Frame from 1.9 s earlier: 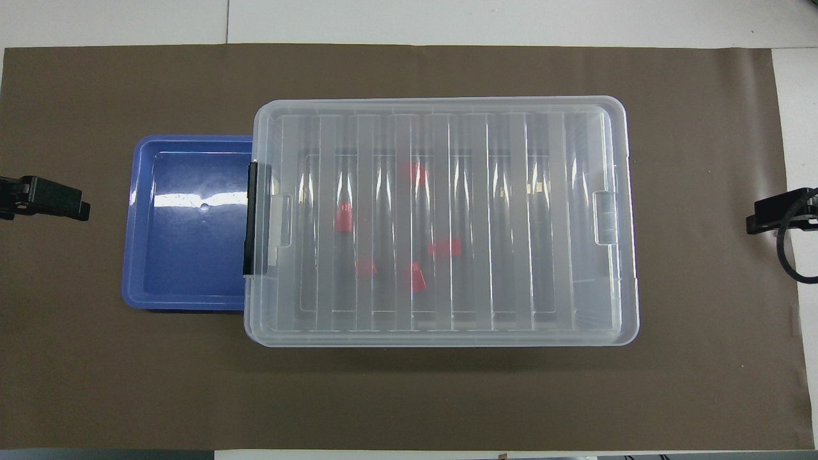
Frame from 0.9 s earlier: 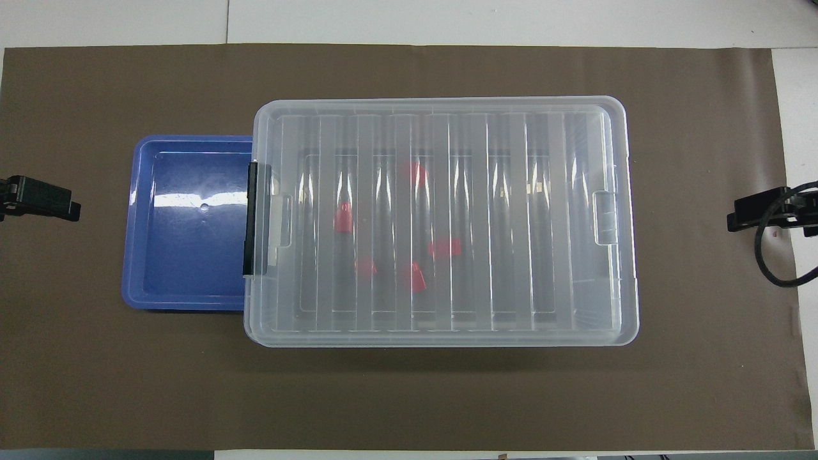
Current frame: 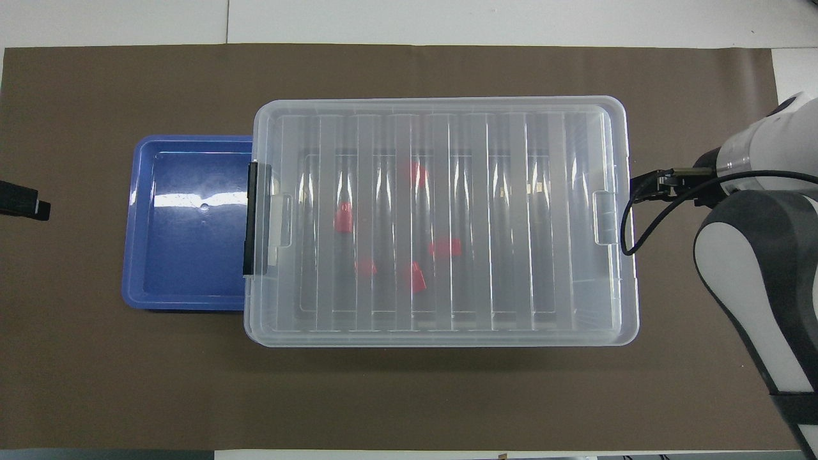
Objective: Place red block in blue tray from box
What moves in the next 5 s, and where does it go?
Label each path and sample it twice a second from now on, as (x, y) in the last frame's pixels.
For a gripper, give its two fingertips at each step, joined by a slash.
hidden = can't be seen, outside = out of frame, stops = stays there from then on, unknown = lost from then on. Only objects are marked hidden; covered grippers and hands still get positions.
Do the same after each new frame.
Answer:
clear plastic box lid: (442, 221) (442, 221) (449, 221) (486, 221) (526, 223) (557, 224) (574, 225) (583, 225) stops
robot's left gripper: (40, 210)/outside (46, 210)/outside (48, 209)/outside (51, 210)/outside (51, 210)/outside (55, 210)/outside (83, 206)/(12, 201) (182, 206)/(115, 196) (287, 215)/(228, 209) (342, 213)/(293, 208) (354, 214)/(311, 211)
robot's right gripper: (687, 192)/(631, 190) (673, 187)/(619, 185) (675, 193)/(622, 190) (709, 191)/(656, 189) (752, 193)/(699, 193) (784, 196)/(731, 200) (803, 199)/(750, 203) (812, 201)/(759, 204) (812, 192)/(757, 195) (812, 183)/(749, 184) (813, 203)/(747, 202)

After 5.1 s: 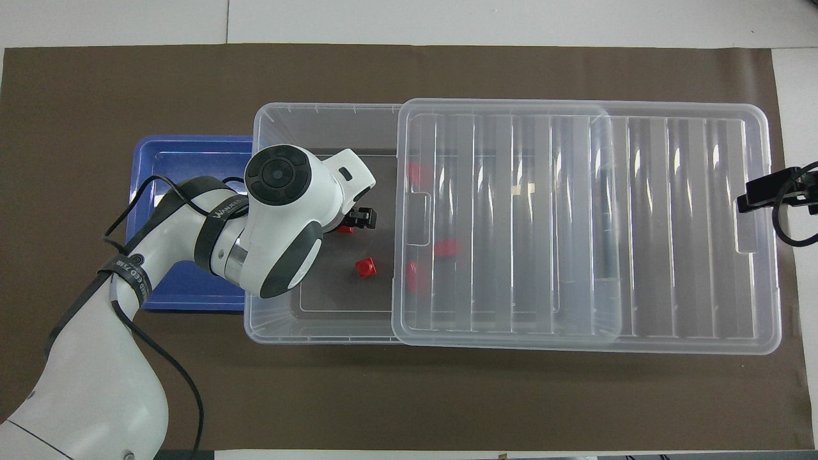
clear plastic box lid: (585, 225) (585, 225) (585, 225) (585, 225) (585, 225) (585, 225) (585, 225) (582, 225) (552, 223) (507, 222) (463, 221)
red block: (344, 217) (344, 217) (345, 216) (343, 213) hidden (202, 202) (172, 205) (184, 204) (193, 204) stops
robot's left gripper: (357, 217)/(314, 213) (358, 219)/(318, 216) (349, 220)/(332, 221) (343, 212)/(325, 213) (303, 216)/(282, 218) (204, 206)/(182, 209) (173, 212)/(153, 212) (190, 209)/(173, 208) (203, 209)/(177, 207) (197, 198)/(148, 194) (150, 199)/(89, 194)
robot's right gripper: (811, 204)/(746, 203) (808, 201)/(739, 205) (809, 202)/(740, 205) (795, 200)/(756, 201) (810, 200)/(809, 200) (807, 208)/(806, 208) (788, 209)/(788, 209) (773, 207)/(772, 207) (744, 202)/(744, 202) (702, 197)/(701, 197) (654, 197)/(653, 197)

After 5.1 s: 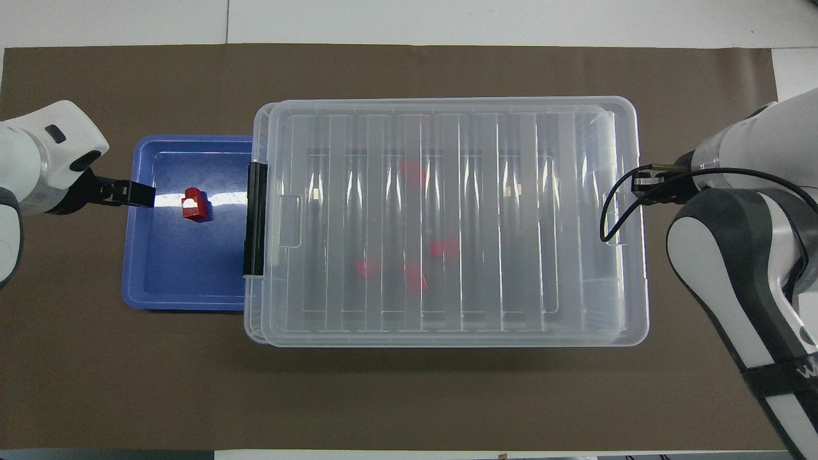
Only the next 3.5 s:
robot's left gripper: (141, 197)/(78, 192) (136, 194)/(71, 190) (123, 193)/(55, 189) (93, 195)/(20, 194) (69, 200)/outside stops
robot's right gripper: (647, 197)/(647, 197) (643, 198)/(643, 198) (641, 198)/(640, 198) (649, 195)/(649, 195) (726, 203)/(723, 202) (811, 213)/(756, 206) outside/(757, 203) outside/(753, 199)

